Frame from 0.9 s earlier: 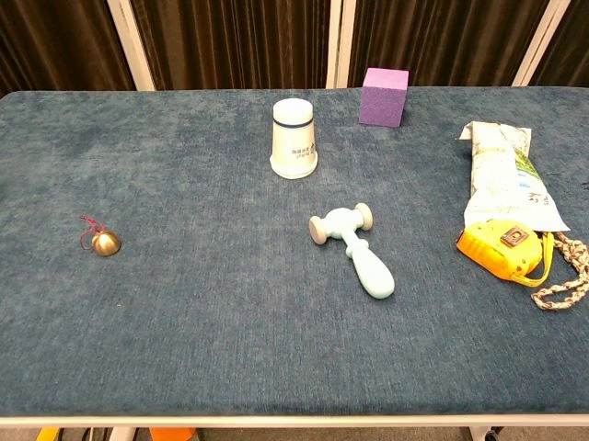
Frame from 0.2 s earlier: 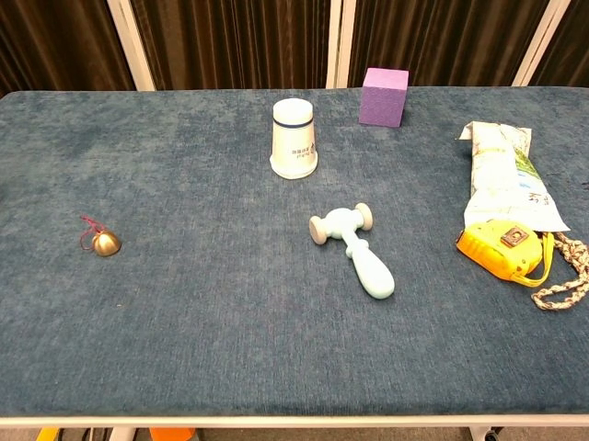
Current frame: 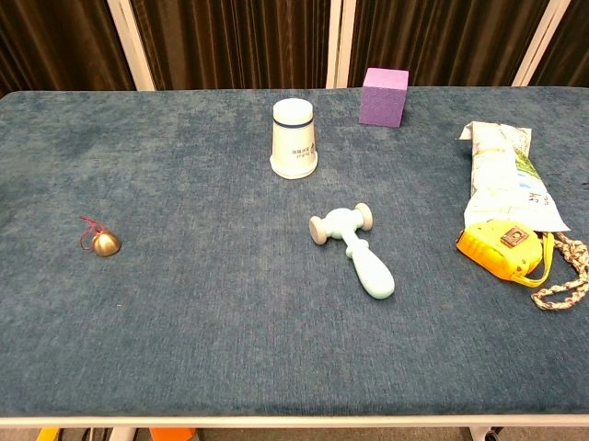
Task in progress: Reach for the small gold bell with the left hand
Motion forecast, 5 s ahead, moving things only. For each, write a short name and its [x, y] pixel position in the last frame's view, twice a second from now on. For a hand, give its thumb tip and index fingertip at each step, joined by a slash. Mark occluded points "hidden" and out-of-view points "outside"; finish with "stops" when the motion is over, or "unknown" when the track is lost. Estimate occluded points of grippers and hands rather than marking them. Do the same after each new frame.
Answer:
small gold bell with red string: [105, 242] [105, 242] [105, 242] [105, 242] [105, 242] [105, 242] [105, 242] [106, 242] [106, 242] [86, 214] [82, 193]
left robot hand: outside [12, 232]/[51, 147] [70, 250]/[108, 181] [86, 246]/[107, 205] [94, 242]/[105, 214] [97, 237]/[103, 219] [100, 236]/[101, 225] [102, 234]/[100, 228] [103, 232]/[98, 228] [83, 206]/[77, 200] [77, 183]/[71, 177]

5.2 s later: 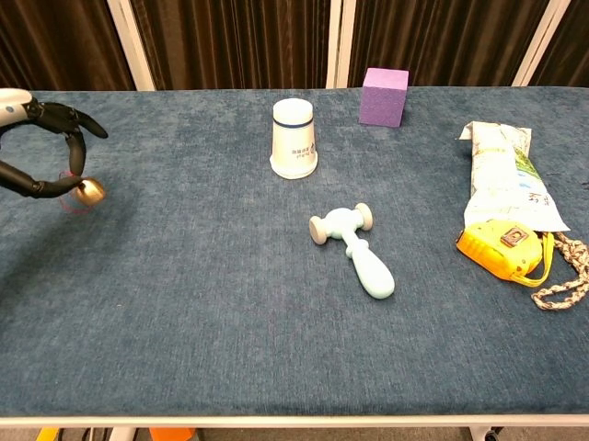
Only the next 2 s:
small gold bell with red string: [88, 191] [94, 194] [98, 197] [103, 212] [105, 218]
left robot hand: [82, 180]/[75, 175] [88, 184]/[82, 178] [95, 188]/[87, 182] [102, 204]/[97, 198] [102, 217]/[128, 147]

